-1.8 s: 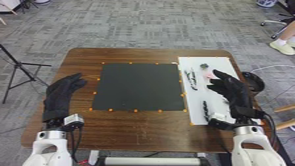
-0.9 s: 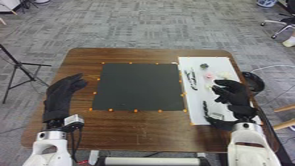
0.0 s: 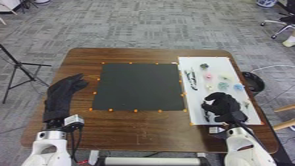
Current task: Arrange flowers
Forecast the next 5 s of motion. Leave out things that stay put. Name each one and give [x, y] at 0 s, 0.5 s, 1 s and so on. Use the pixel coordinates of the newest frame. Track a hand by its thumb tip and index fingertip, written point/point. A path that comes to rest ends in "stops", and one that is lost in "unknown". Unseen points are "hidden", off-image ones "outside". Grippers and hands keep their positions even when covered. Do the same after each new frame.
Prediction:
short dark green leafy sprig: [206, 111] [205, 112] [204, 113] [203, 114] [202, 114] [201, 114] [200, 115] [199, 115] [200, 107] [196, 101] [172, 94]
left black-gloved robot hand: [88, 83]/[83, 75] [89, 83]/[84, 75] [90, 83]/[84, 75] [90, 83]/[85, 75] [91, 83]/[85, 74] [91, 82]/[86, 74] [91, 82]/[86, 74] [92, 83]/[87, 74] [92, 83]/[87, 75] [91, 83]/[87, 74] [81, 80]/[76, 72]
right black-gloved robot hand: [202, 106]/[205, 99] [200, 111]/[202, 103] [198, 114]/[200, 108] [199, 115]/[198, 110] [200, 111]/[198, 106] [200, 108]/[199, 101] [197, 115]/[197, 109] [195, 119]/[195, 113] [198, 109]/[197, 105] [195, 103]/[192, 98] [170, 96]/[165, 92]

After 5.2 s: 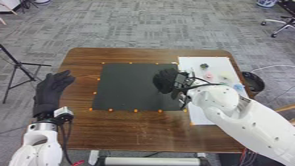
short dark green leafy sprig: [162, 90] [138, 83] [124, 88] [114, 93] [114, 97] [115, 98] [115, 99] [115, 101] stops
left black-gloved robot hand: [75, 78]/[70, 71] [69, 83]/[65, 76] [72, 78]/[69, 71] [75, 74]/[72, 68] [78, 73]/[75, 66] [83, 70]/[79, 64] [83, 65]/[78, 59] [87, 53]/[82, 45] [88, 50]/[83, 42] stops
right black-gloved robot hand: [160, 91]/[156, 87] [136, 84]/[132, 80] [122, 90]/[116, 84] [111, 95]/[103, 89] [112, 98]/[104, 92] [112, 98]/[104, 92] [112, 100]/[104, 93] [112, 100]/[104, 93] [113, 101]/[103, 95] [117, 105]/[111, 95] [116, 109]/[114, 100]

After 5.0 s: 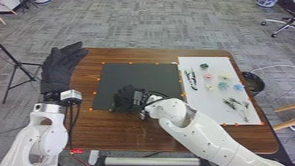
bushy branched green sprig: [237, 108] [237, 108] hidden hidden [237, 108] [237, 108] [237, 109] [238, 108] [237, 107] [231, 103] [224, 98]
left black-gloved robot hand: [88, 51]/[82, 43] [87, 51]/[82, 43] [80, 53]/[75, 44] [74, 56]/[68, 47] [70, 60]/[62, 51] [69, 70]/[64, 62] [73, 81]/[67, 73] [76, 88]/[71, 81] [77, 90]/[72, 83] [75, 90]/[70, 82] [72, 88]/[67, 81]
right black-gloved robot hand: [116, 109]/[114, 100] [116, 108]/[113, 98] [134, 85]/[132, 76] [181, 82]/[179, 72] [234, 85]/[232, 74] [238, 99]/[244, 91] [236, 109]/[242, 103] [237, 110]/[240, 106] [237, 97]/[241, 92] [233, 93]/[235, 88] [227, 91]/[227, 87]

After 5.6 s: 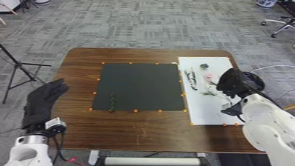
bushy branched green sprig: [216, 93] [169, 83] [147, 86] [145, 90] [145, 91] [148, 90] [142, 92] [137, 93] [134, 93] [135, 94] [136, 96]
left black-gloved robot hand: [69, 87]/[63, 79] [67, 87]/[62, 79] [68, 89]/[63, 81] [70, 89]/[65, 81] [71, 90]/[66, 82] [73, 90]/[68, 83] [74, 90]/[70, 82] [75, 90]/[71, 82] [76, 90]/[73, 82] stops
right black-gloved robot hand: [219, 89]/[218, 86] [175, 82]/[173, 78] [152, 88]/[150, 84] [149, 94]/[146, 90] [149, 93]/[146, 89] [150, 89]/[147, 84] [146, 90]/[142, 84] [141, 91]/[137, 84] [139, 89]/[133, 80] [135, 92]/[125, 83] [129, 100]/[120, 97]

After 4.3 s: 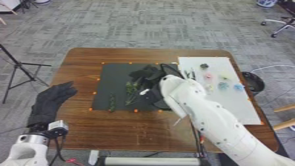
bushy branched green sprig: [135, 93] [136, 95] [137, 96] [138, 96] [139, 97] stops
right black-gloved robot hand: [139, 87]/[130, 75] [128, 99]/[118, 96] [130, 101]/[122, 99] [133, 104]/[126, 101] [136, 106]/[130, 103] [133, 99]/[126, 99] [138, 86]/[133, 82] [192, 74]/[192, 61] [188, 88]/[189, 77] [188, 89]/[189, 80] [190, 83]/[191, 74]

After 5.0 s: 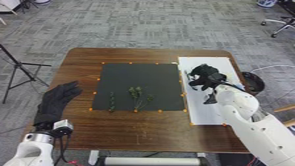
slender dark forked sprig: [191, 79] [191, 80] [190, 85] [178, 87] [167, 89] [160, 92] [161, 95] [159, 98] stops
right black-gloved robot hand: [190, 83]/[191, 74] [189, 89]/[189, 81] [191, 89]/[191, 85] [181, 90]/[180, 86] [171, 90]/[169, 86] [164, 93]/[162, 89] [163, 100]/[161, 96] [161, 104]/[160, 100] [159, 105]/[158, 99] [160, 99]/[160, 91] [167, 90]/[170, 80]

